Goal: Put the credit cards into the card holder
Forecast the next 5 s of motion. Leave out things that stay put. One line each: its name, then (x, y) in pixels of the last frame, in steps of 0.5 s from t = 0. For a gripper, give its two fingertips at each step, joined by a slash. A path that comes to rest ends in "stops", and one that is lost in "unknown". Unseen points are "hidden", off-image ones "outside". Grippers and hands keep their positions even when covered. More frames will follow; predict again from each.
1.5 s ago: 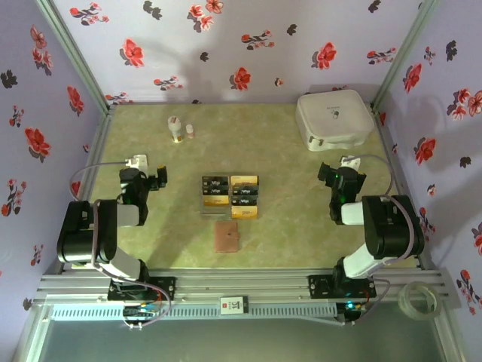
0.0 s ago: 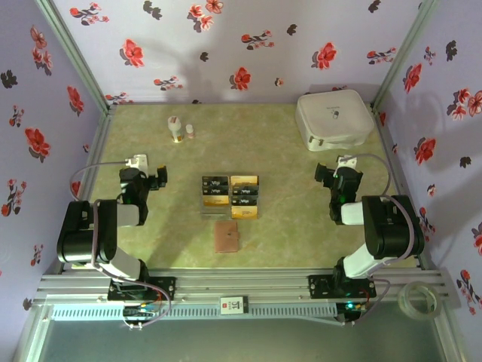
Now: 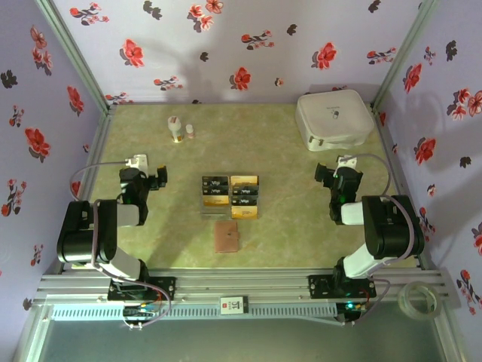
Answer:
clear stand with black and gold cards: (230, 197) (230, 197) (230, 197) (230, 197) (230, 197) (230, 197) (238, 191) (249, 183) (255, 180) stops
robot's left gripper: (133, 168)/(159, 166) (116, 154)/(144, 147) (145, 172)/(171, 164) (167, 186)/(192, 182) (185, 187)/(208, 184) (195, 187)/(217, 185) (202, 182)/(225, 180) (220, 170)/(241, 169) (230, 156)/(251, 156) (196, 147)/(218, 143) (176, 164)/(198, 157)
robot's right gripper: (325, 165)/(350, 170) (339, 146)/(365, 155) (305, 153)/(328, 163) (261, 212)/(285, 207) (264, 220)/(289, 215) (261, 218)/(286, 214) (261, 212)/(287, 209) (272, 202)/(298, 203) (279, 199)/(305, 203) (273, 210)/(292, 211) (242, 211)/(253, 210)

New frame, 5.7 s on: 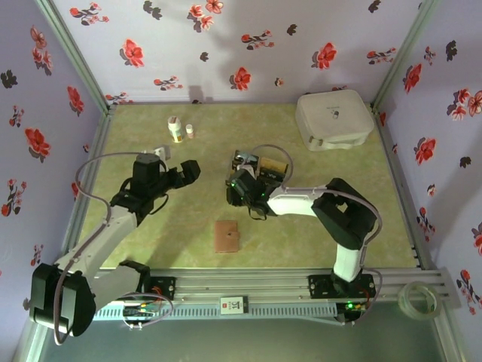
clear stand with black and gold cards: (258, 173) (264, 164) stops
robot's left gripper: (174, 172)/(196, 165) (173, 174)/(195, 166) (173, 183)/(194, 175) (179, 197)/(200, 190) (189, 209)/(210, 203) (195, 213)/(215, 207) (196, 218)/(216, 211) (197, 220)/(217, 213) (195, 222)/(215, 215) stops
robot's right gripper: (232, 193)/(241, 192) (234, 177)/(244, 176) (222, 190)/(238, 187) (234, 206)/(250, 205) (235, 221)/(249, 221) (234, 229)/(247, 229) (232, 227)/(244, 228) (231, 226)/(243, 228) (231, 225)/(241, 227) (228, 227)/(240, 229) (231, 237)/(242, 238)

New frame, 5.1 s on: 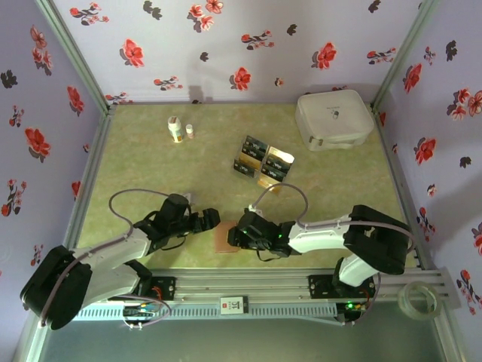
brown leather card holder: (226, 236) (223, 237) (220, 238) (219, 238) (214, 237) (212, 233) (220, 218) (221, 203) (216, 203) (229, 220) (240, 229)
robot's left gripper: (199, 224)/(219, 217) (200, 223)/(221, 216) (201, 222)/(221, 216) (201, 222)/(221, 216) (202, 222)/(222, 216) (203, 221)/(223, 215) (189, 198)/(208, 188) (191, 200)/(209, 189) (202, 182)/(211, 166) (203, 172)/(206, 155) (193, 191)/(205, 177)
robot's right gripper: (231, 237)/(242, 238) (231, 237)/(239, 238) (224, 236)/(233, 238) (228, 245)/(236, 246) (227, 245)/(233, 246) (218, 241)/(218, 241) (225, 222)/(225, 222) (230, 209)/(230, 209) (215, 188)/(215, 188) (215, 189)/(215, 189) (244, 211)/(252, 213)

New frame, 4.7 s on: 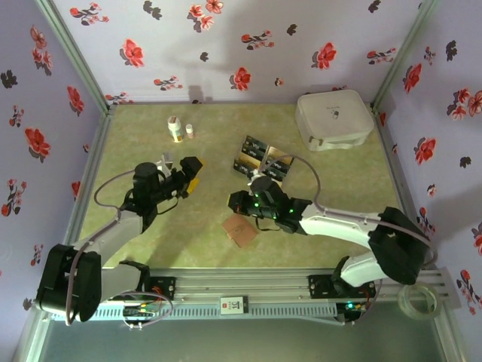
brown leather card holder: (240, 229) (240, 229) (240, 229) (239, 229) (225, 220) (225, 220) (222, 220) (214, 221) stops
robot's left gripper: (198, 179)/(204, 162) (191, 197)/(205, 184) (190, 200)/(205, 188) (189, 201)/(204, 189) (187, 201)/(203, 189) (189, 202)/(207, 194) (200, 202)/(218, 195) (198, 207)/(216, 200) (195, 206)/(213, 199) (193, 211)/(211, 203) (197, 213)/(212, 206)
robot's right gripper: (229, 200)/(230, 200) (246, 223)/(257, 225) (242, 235)/(255, 237) (242, 226)/(256, 229) (212, 193)/(224, 196) (240, 214)/(251, 218) (230, 217)/(236, 220) (220, 194)/(226, 198) (221, 216)/(228, 218) (223, 226)/(231, 228) (222, 228)/(224, 228)

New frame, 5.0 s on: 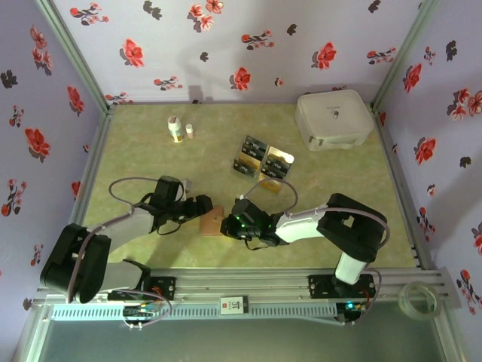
brown leather card holder: (212, 220) (212, 218) (213, 216) (214, 204) (214, 195) (214, 194) (214, 195) (215, 196) (221, 197) (223, 201) (222, 208)
robot's left gripper: (197, 213)/(212, 206) (207, 211)/(215, 207) (212, 208)/(212, 207) (212, 193)/(213, 193) (211, 186)/(211, 185) (210, 185)/(211, 185) (210, 186)/(211, 186) (210, 187)/(211, 187) (208, 195)/(214, 191) (206, 197)/(216, 190) (192, 207)/(204, 198)
robot's right gripper: (222, 228)/(224, 228) (222, 227)/(222, 227) (222, 226)/(223, 226) (218, 199)/(233, 201) (215, 194)/(232, 193) (252, 197)/(267, 196) (236, 193)/(250, 194) (233, 191)/(237, 192) (229, 187)/(229, 187) (211, 184)/(211, 184) (221, 189)/(221, 189)

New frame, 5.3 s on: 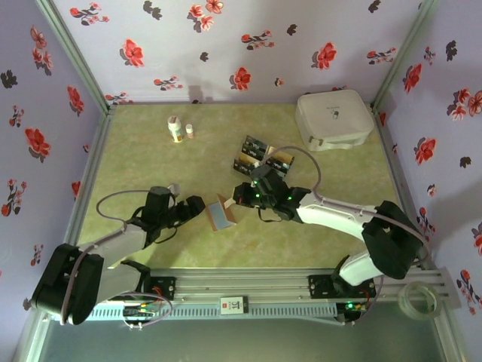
brown leather card holder: (221, 213) (226, 211) (230, 212) (232, 212) (232, 212) (232, 212) (231, 211) (228, 208) (225, 209) stops
robot's left gripper: (190, 212)/(203, 203) (199, 211)/(215, 204) (202, 209)/(215, 206) (213, 210)/(222, 207) (214, 209)/(223, 206) (210, 203)/(218, 199) (210, 198)/(215, 196) (211, 195)/(211, 195) (213, 194)/(214, 194) (204, 200)/(204, 200) (188, 210)/(205, 203)
robot's right gripper: (235, 194)/(235, 194) (257, 198)/(257, 198) (266, 213)/(266, 213) (267, 205)/(274, 208) (247, 208)/(249, 208) (247, 214)/(247, 214) (247, 213)/(247, 213) (242, 209)/(242, 209) (234, 205)/(234, 205) (247, 203)/(247, 203) (234, 205)/(234, 205)

